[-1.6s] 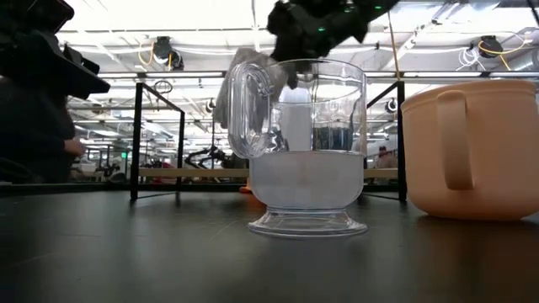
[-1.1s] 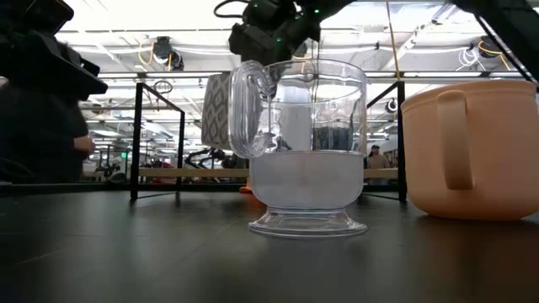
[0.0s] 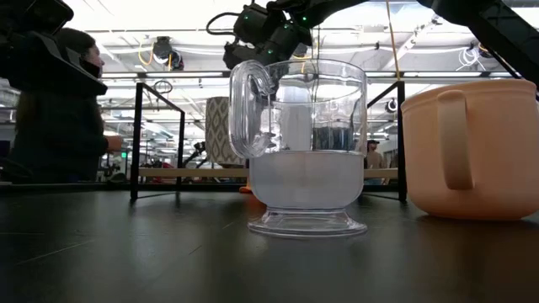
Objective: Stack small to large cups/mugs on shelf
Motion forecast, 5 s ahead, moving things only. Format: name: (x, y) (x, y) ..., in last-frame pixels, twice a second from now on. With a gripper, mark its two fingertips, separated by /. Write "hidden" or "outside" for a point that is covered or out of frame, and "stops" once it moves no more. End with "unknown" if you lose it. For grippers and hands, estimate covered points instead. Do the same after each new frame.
right gripper: (248, 114)/(242, 110) (247, 114)/(239, 109) (246, 114)/(237, 108) (246, 100)/(235, 90) (261, 66)/(240, 56) (293, 33)/(259, 30) (332, 7)/(298, 2) (360, 21)/(338, 10) (380, 41)/(370, 23) (395, 52)/(384, 29) (432, 47)/(399, 31)

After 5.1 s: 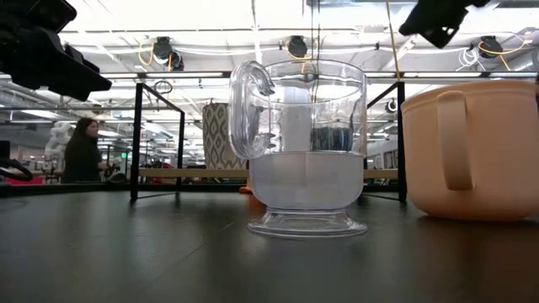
peach mug: (474, 150) (474, 150) (474, 150) (474, 150) (474, 150) (474, 150) (485, 132) (457, 97) (436, 89) (419, 88) (400, 74)
right gripper: (440, 46)/(403, 32) (455, 61)/(428, 51) (457, 74)/(438, 65) (467, 94)/(439, 85) (473, 110)/(437, 102) (468, 115)/(441, 109) (464, 106)/(448, 103) (444, 73)/(435, 71) (440, 68)/(432, 63) (440, 71)/(431, 62) (431, 65)/(422, 54)

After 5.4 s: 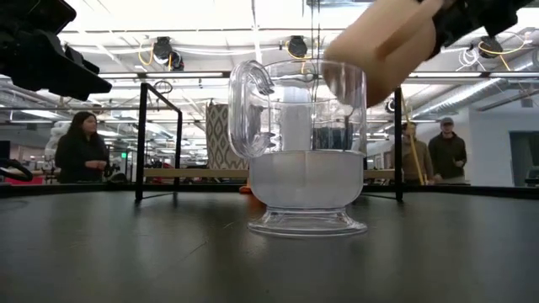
peach mug: (382, 50) (338, 39) (324, 75) (309, 112) (305, 123) (304, 127) (303, 132) (304, 136) (304, 140) stops
left gripper: (110, 88)/(86, 98) (109, 91)/(86, 98) (108, 94)/(86, 98) (107, 97)/(85, 98) stops
right gripper: (411, 50)/(404, 38) (360, 25)/(353, 17) (337, 60)/(331, 55) (314, 96)/(308, 93) (308, 107)/(303, 104) (308, 112)/(303, 108) (308, 116)/(303, 112) (309, 119)/(303, 116) (309, 122)/(303, 119) (310, 121)/(301, 117) (305, 112)/(297, 105)

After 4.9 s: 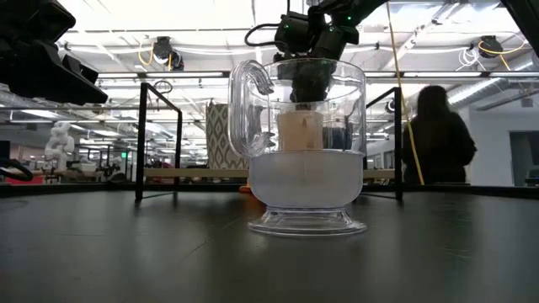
left gripper: (106, 99)/(84, 100) (108, 93)/(84, 101) (111, 90)/(86, 97) (113, 83)/(87, 94) (115, 81)/(88, 93) (115, 81)/(88, 93) (115, 81)/(88, 93) (116, 81)/(88, 93) (119, 44)/(93, 73) outside outside
right gripper: (308, 117)/(296, 109) (292, 93)/(302, 85) (332, 36)/(350, 31) (393, 48)/(375, 33) (422, 83)/(410, 64) (431, 99)/(420, 77) (440, 114)/(431, 89) (443, 101)/(438, 72) (445, 94)/(440, 58) stops

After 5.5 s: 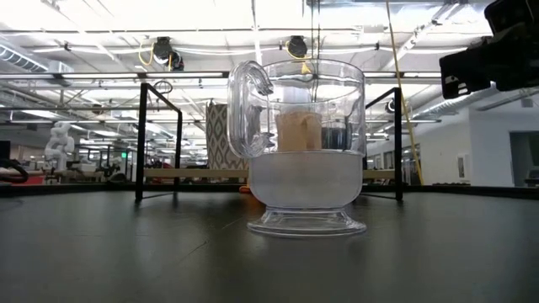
clear footed mug: (303, 147) (303, 147) (303, 147) (303, 147) (303, 147) (303, 147) (302, 147) (289, 138) (269, 85) (249, 7) (196, 3)
left gripper: outside (255, 26)/(293, 9) (296, 75)/(305, 52) (311, 85)/(313, 64) (326, 96)/(320, 76) (323, 120)/(319, 94) (323, 132)/(320, 115) (319, 130)/(316, 120) outside outside outside
right gripper: (446, 97)/(441, 63) (447, 100)/(443, 69) (448, 105)/(443, 77) (448, 106)/(443, 78) (449, 108)/(443, 80) stops

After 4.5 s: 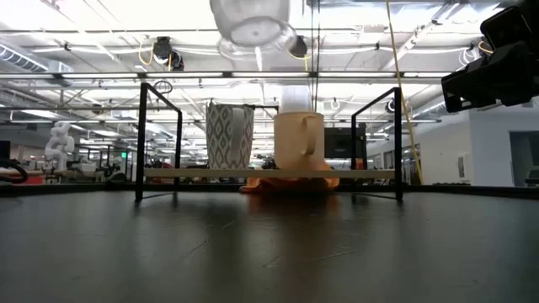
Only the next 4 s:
clear footed mug: (249, 7) (196, 3) (177, 6) (156, 13) (137, 39) (113, 75) (95, 89) (87, 113) (82, 139)
left gripper: outside outside outside (144, 19)/(139, 22) (128, 40)/(122, 45) (117, 63)/(111, 66) (106, 81)/(108, 77) (105, 105)/(109, 97) (107, 129)/(111, 119)

